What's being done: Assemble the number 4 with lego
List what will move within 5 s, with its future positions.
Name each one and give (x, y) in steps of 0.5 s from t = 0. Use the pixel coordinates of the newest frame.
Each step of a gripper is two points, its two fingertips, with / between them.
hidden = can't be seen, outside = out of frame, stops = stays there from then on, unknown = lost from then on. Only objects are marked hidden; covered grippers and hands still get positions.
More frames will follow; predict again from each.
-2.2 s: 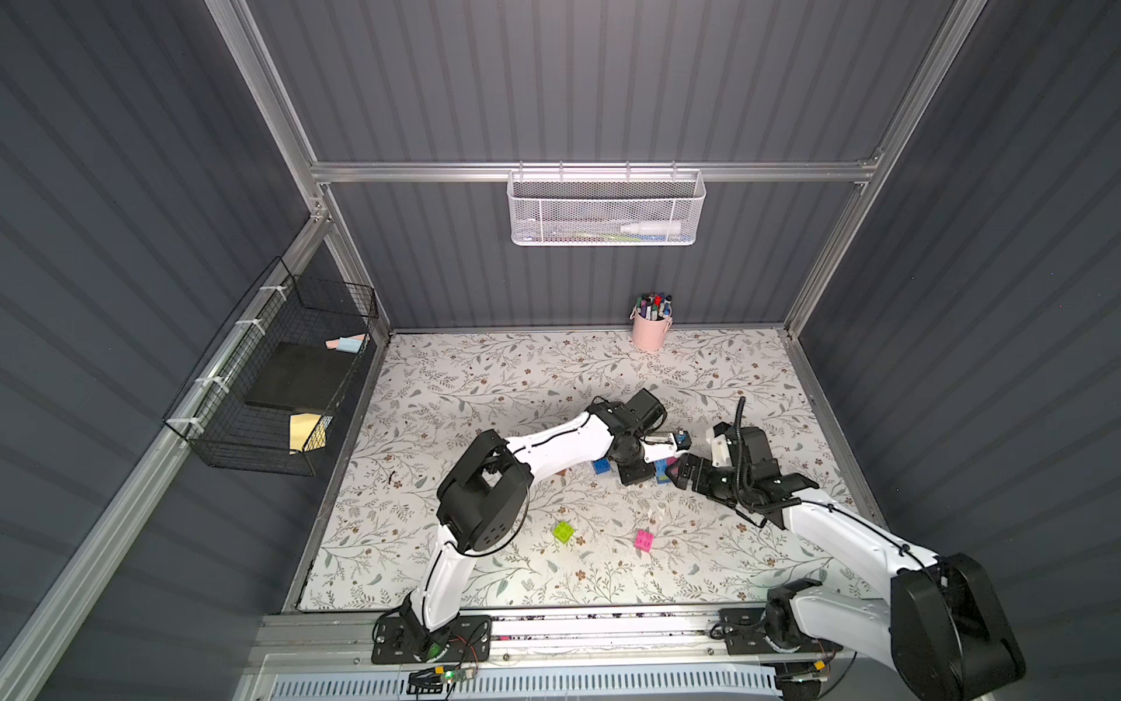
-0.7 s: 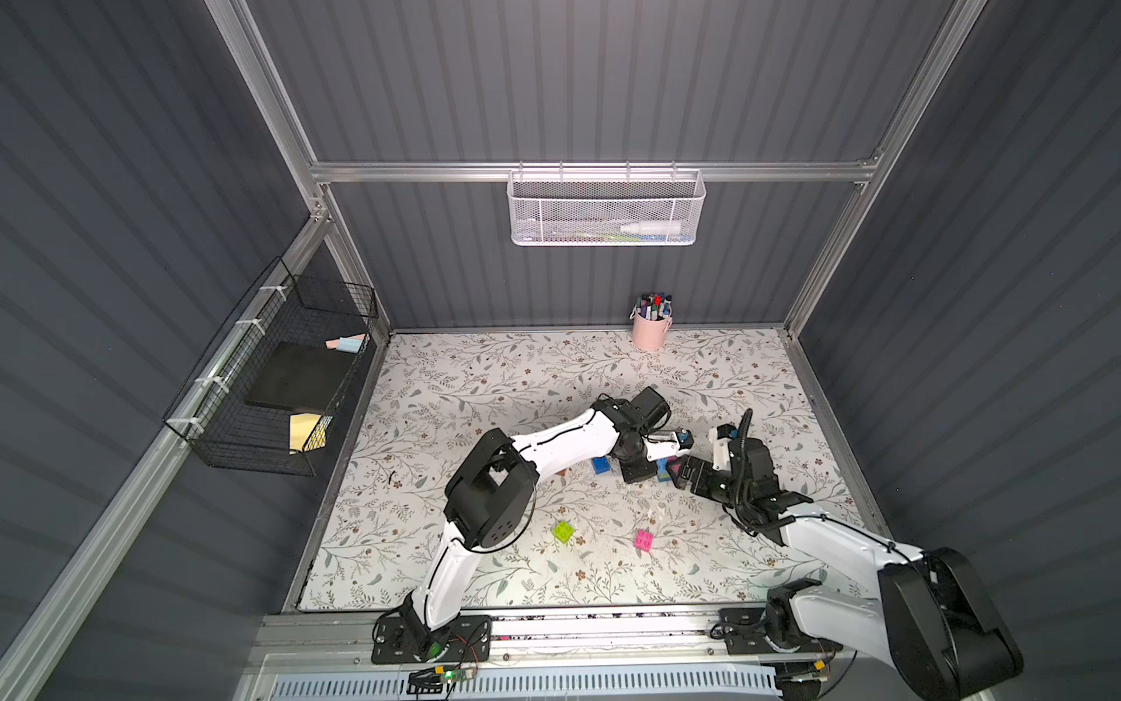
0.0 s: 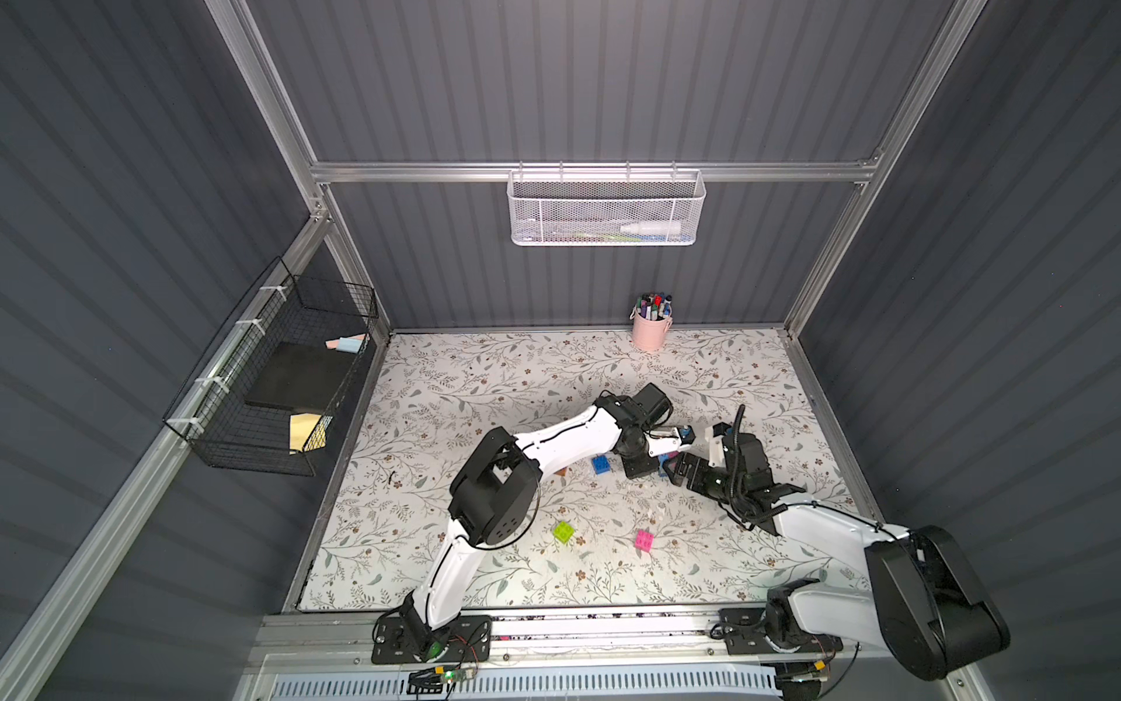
robot's left gripper: (647, 462)/(650, 473) (645, 466)/(648, 477) (643, 464)/(646, 474) (641, 462)/(645, 473) (645, 470)/(647, 480) (646, 472)/(647, 483) (644, 465)/(648, 487) (630, 446)/(639, 478) (575, 438)/(600, 464) (557, 436)/(587, 456) (552, 437)/(583, 456)
robot's right gripper: (665, 464)/(696, 476) (668, 465)/(700, 477) (665, 464)/(697, 476) (665, 464)/(697, 478) (673, 472)/(708, 487) (679, 484)/(716, 499) (679, 486)/(716, 502) (677, 494)/(713, 510) (650, 512)/(689, 522) (631, 524)/(666, 522) (631, 533)/(664, 537)

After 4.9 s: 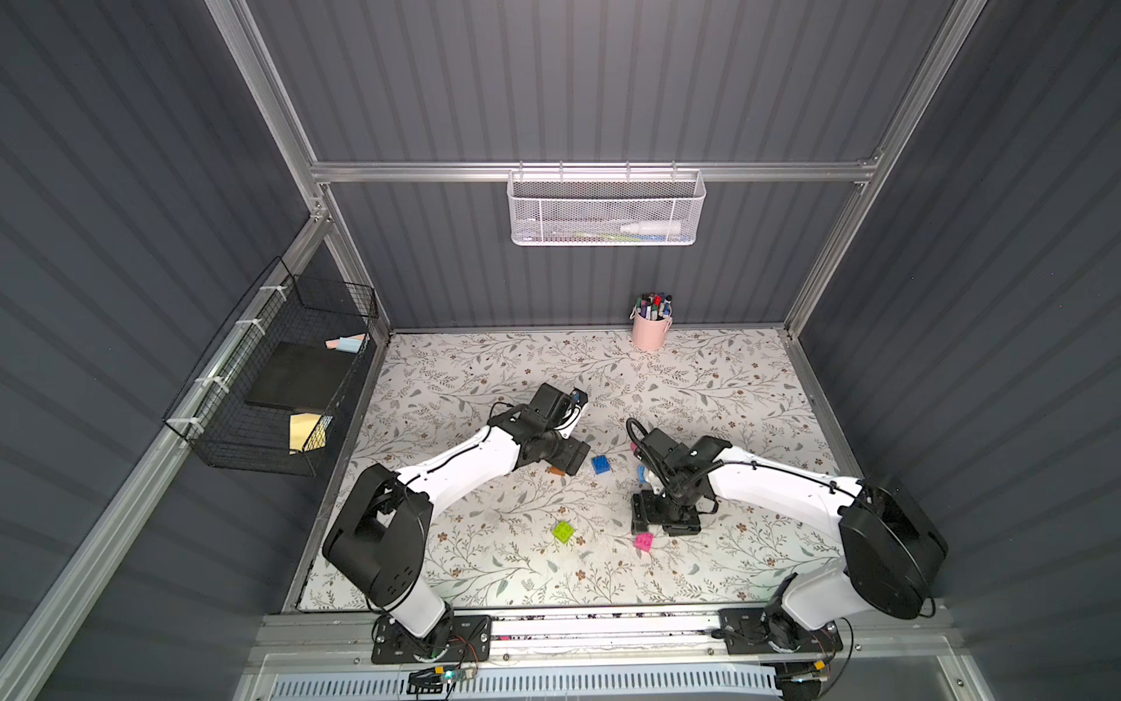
small pink lego brick: (643, 540) (643, 540) (643, 540) (643, 540) (643, 540) (643, 544) (643, 544) (657, 512) (676, 469) stops
robot's right gripper: (633, 532)/(668, 534) (625, 531)/(654, 535) (632, 535)/(662, 538) (641, 529)/(675, 535) (629, 530)/(659, 537) (631, 537)/(655, 543) (634, 542)/(650, 545) (644, 503)/(661, 506) (665, 465)/(681, 467) stops

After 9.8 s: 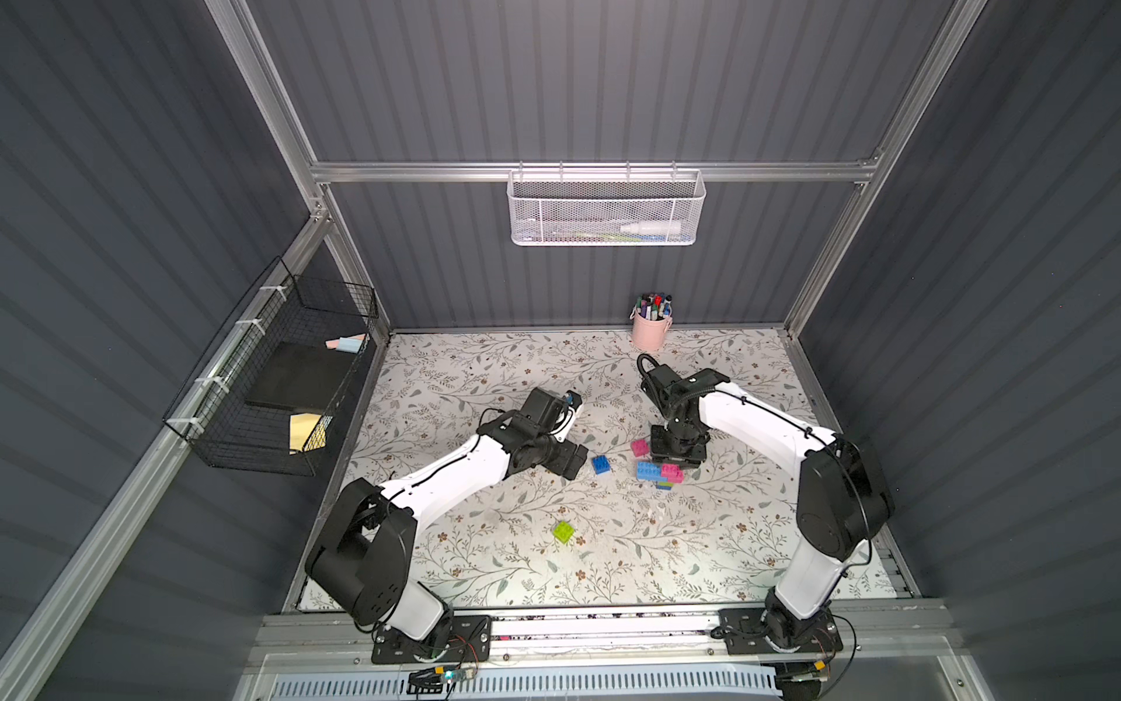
small dark blue lego brick: (601, 464) (601, 464) (601, 464) (601, 464) (601, 464) (601, 464) (601, 464) (601, 464) (604, 464) (624, 433) (664, 452)
robot's left gripper: (550, 440)/(583, 459) (550, 440)/(583, 459) (550, 440)/(583, 459) (550, 440)/(583, 459) (549, 438)/(582, 457) (538, 443)/(573, 462) (503, 460)/(545, 468) (505, 460)/(547, 468) (506, 460)/(547, 467) (514, 453)/(554, 462) (524, 445)/(563, 455)
robot's right gripper: (658, 465)/(678, 468) (663, 462)/(673, 464) (662, 464)/(668, 465) (657, 463)/(668, 465) (654, 454)/(671, 457) (619, 435)/(643, 437) (593, 456)/(616, 453) (592, 467)/(612, 462) (596, 467)/(609, 465) (613, 431)/(627, 430) (656, 450)/(671, 451)

